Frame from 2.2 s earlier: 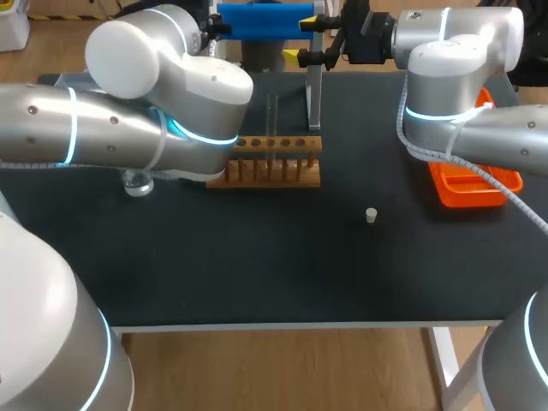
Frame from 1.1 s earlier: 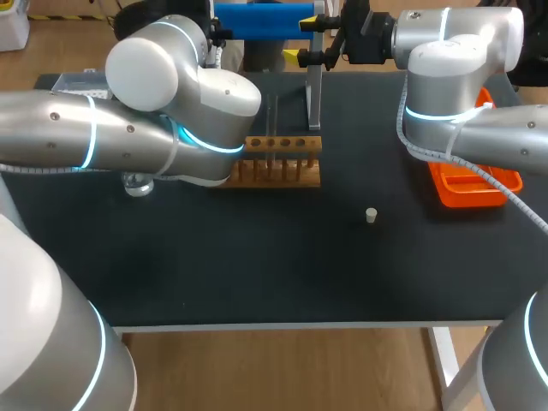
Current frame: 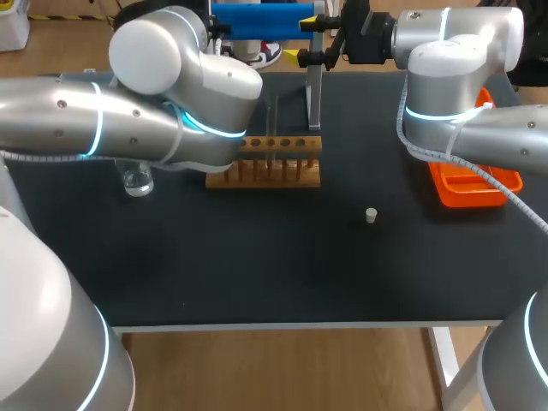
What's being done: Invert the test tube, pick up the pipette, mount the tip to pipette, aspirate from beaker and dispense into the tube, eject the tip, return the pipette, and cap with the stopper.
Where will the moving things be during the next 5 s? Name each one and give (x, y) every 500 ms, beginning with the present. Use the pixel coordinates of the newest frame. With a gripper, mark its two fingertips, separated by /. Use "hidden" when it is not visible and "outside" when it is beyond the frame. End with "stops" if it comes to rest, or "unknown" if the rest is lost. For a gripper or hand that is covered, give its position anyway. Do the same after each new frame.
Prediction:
robot's left gripper: (199, 18)/(210, 18) (199, 21)/(209, 21) (197, 21)/(211, 21) (188, 12)/(228, 13) outside outside/(235, 5) (210, 8)/(240, 30) (228, 34)/(243, 58) (236, 50)/(247, 78) (247, 71)/(258, 100) (258, 76)/(266, 104)

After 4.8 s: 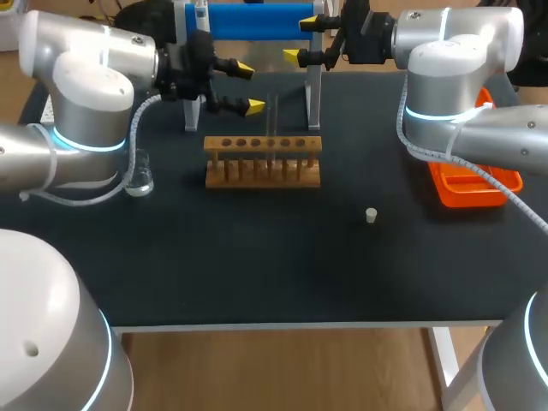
robot's left gripper: (254, 75)/(263, 103) (264, 82)/(270, 110) (272, 89)/(278, 117) (275, 97)/(283, 125) (279, 103)/(287, 131) (281, 108)/(289, 135) stops
robot's right gripper: (282, 53)/(296, 27) (282, 53)/(296, 27) (282, 53)/(296, 27) (282, 53)/(296, 27) (282, 53)/(296, 27) (282, 53)/(296, 27) (282, 53)/(296, 27) (282, 53)/(296, 27) (282, 53)/(296, 27) (310, 68)/(325, 40) (356, 108)/(372, 80)

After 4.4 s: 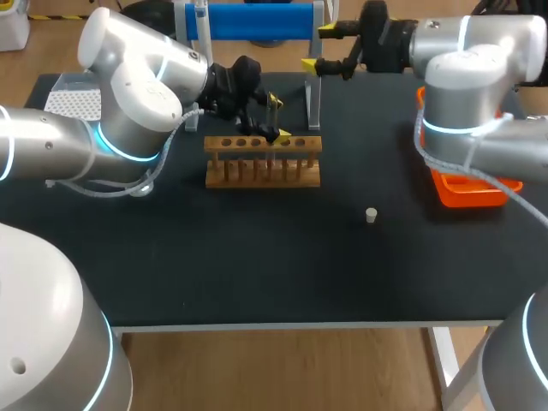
robot's right gripper: (301, 62)/(315, 35) (348, 98)/(364, 70) (389, 138)/(406, 110) (411, 178)/(428, 150) (402, 204)/(419, 176) (389, 218)/(408, 192) (382, 225)/(401, 197) (375, 227)/(395, 199) (369, 228)/(388, 202) (364, 224)/(380, 203) (361, 221)/(375, 203)

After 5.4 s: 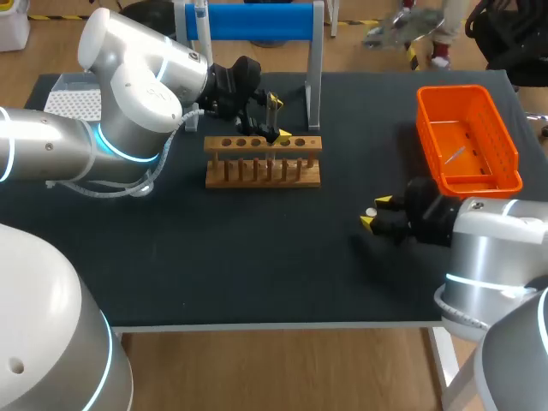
small white stopper: (371, 215) (371, 215) (371, 215) (371, 215) (371, 215) (371, 215) (371, 214) (369, 209) (363, 184) (354, 142) (334, 111)
robot's right gripper: (361, 219)/(373, 205) (361, 218)/(371, 206) (360, 218)/(370, 206) (360, 218)/(371, 206) (361, 217)/(370, 206) (362, 216)/(369, 207) (363, 215)/(369, 208) (362, 212)/(366, 208) (356, 191)/(360, 185) (346, 144)/(349, 138) (326, 114)/(328, 108)

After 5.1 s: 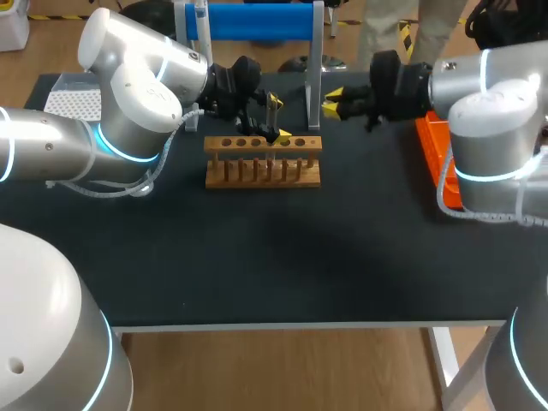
small white stopper: (330, 105) (307, 84) (293, 80) (284, 79) (281, 82) (278, 83) (276, 86) (274, 87) stops
robot's right gripper: (321, 109)/(324, 102) (299, 88)/(300, 82) (282, 83)/(283, 77) (277, 84)/(277, 78) (274, 86)/(274, 80) (272, 87)/(272, 81) (268, 89)/(268, 83) (266, 91)/(266, 86) stops

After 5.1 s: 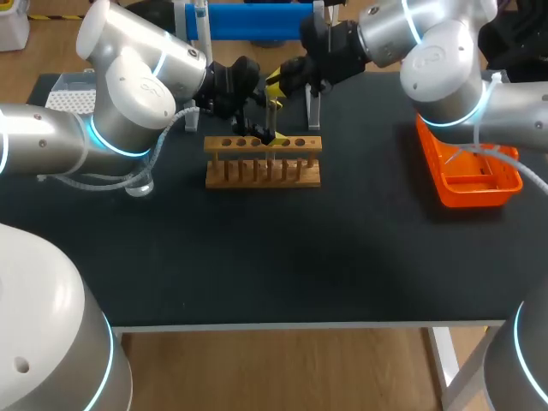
robot's right gripper: (264, 93)/(265, 87) (264, 93)/(264, 87) (263, 91)/(264, 86) (263, 96)/(264, 90) (264, 100)/(264, 94) (267, 101)/(270, 81) (286, 97)/(286, 68) (285, 83)/(284, 75) (276, 80)/(276, 80) (268, 83)/(268, 83) (263, 85)/(263, 85)

